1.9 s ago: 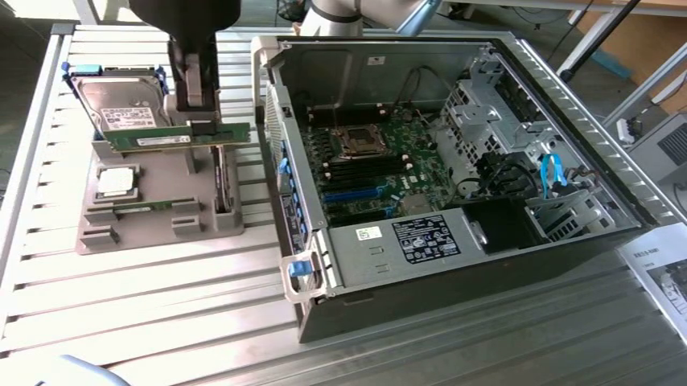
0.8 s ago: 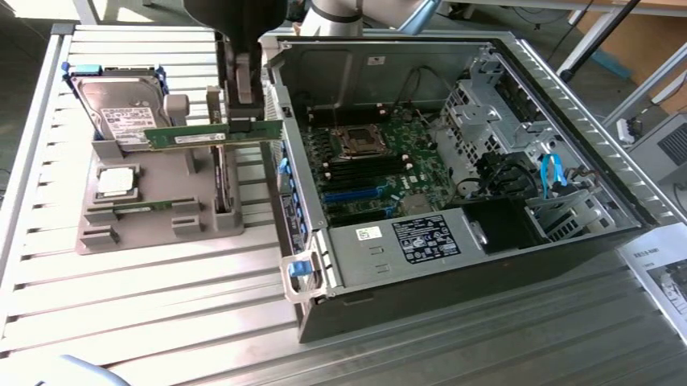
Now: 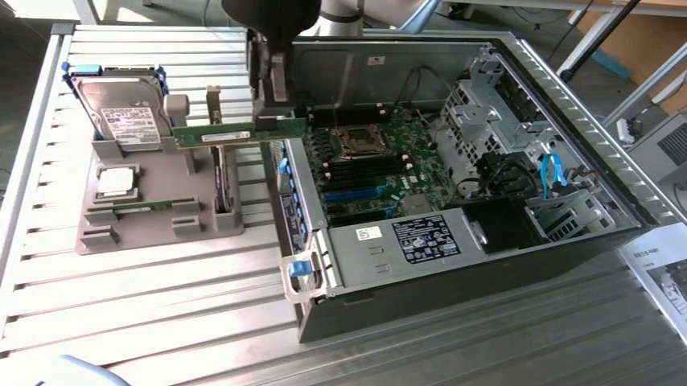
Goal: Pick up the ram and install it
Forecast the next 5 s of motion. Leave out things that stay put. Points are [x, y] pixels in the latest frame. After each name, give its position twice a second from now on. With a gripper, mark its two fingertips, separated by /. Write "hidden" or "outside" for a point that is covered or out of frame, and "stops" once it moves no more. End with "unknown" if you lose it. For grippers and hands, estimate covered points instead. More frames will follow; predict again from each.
green RAM stick: [240, 132] [257, 131] [273, 130] [289, 129] [306, 127] [320, 126] [334, 125] [348, 124] [360, 123] [368, 122] [373, 122]
gripper: [268, 123]/[269, 124] [285, 122]/[285, 123] [301, 121]/[301, 122] [316, 119]/[317, 121] [332, 118]/[333, 120] [346, 117]/[347, 119] [358, 117]/[359, 118] [370, 116]/[371, 117] [381, 115]/[382, 117] [391, 114]/[392, 116] [395, 114]/[396, 116]

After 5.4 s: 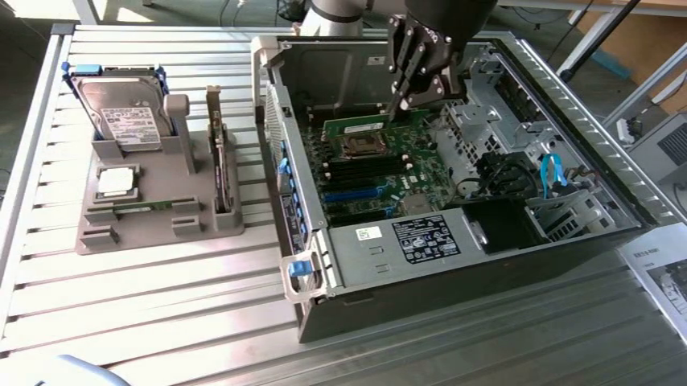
green RAM stick: [376, 122] [377, 122] [379, 121] [380, 121] [379, 119] [376, 114] [373, 108] [372, 105] [377, 104] [387, 103] [396, 103]
gripper: [396, 114]/[397, 116] [397, 114]/[398, 115] [399, 114]/[400, 115] [399, 114]/[400, 115] [398, 111]/[399, 113] [395, 105]/[396, 107] [392, 99]/[393, 101] [391, 97]/[392, 98] [395, 97]/[395, 98] [406, 96]/[407, 98] [419, 95]/[420, 97]

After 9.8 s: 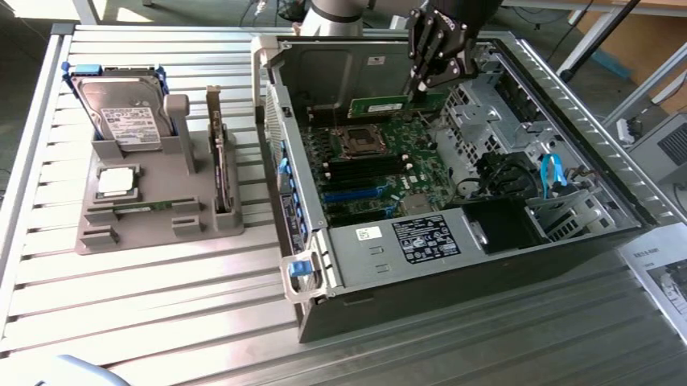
green RAM stick: [395, 103] [394, 106] [392, 109] [391, 113] [390, 116] [389, 119] [386, 122] [384, 130] [382, 137] [379, 145] [378, 148]
gripper: [413, 97]/[414, 98] [412, 100]/[412, 102] [410, 104]/[411, 105] [409, 107]/[410, 108] [408, 110]/[408, 112] [406, 114]/[407, 115] [404, 118]/[405, 119] [402, 123]/[403, 124] [398, 135]/[398, 136] [395, 141]/[396, 142] [394, 144]/[394, 146]

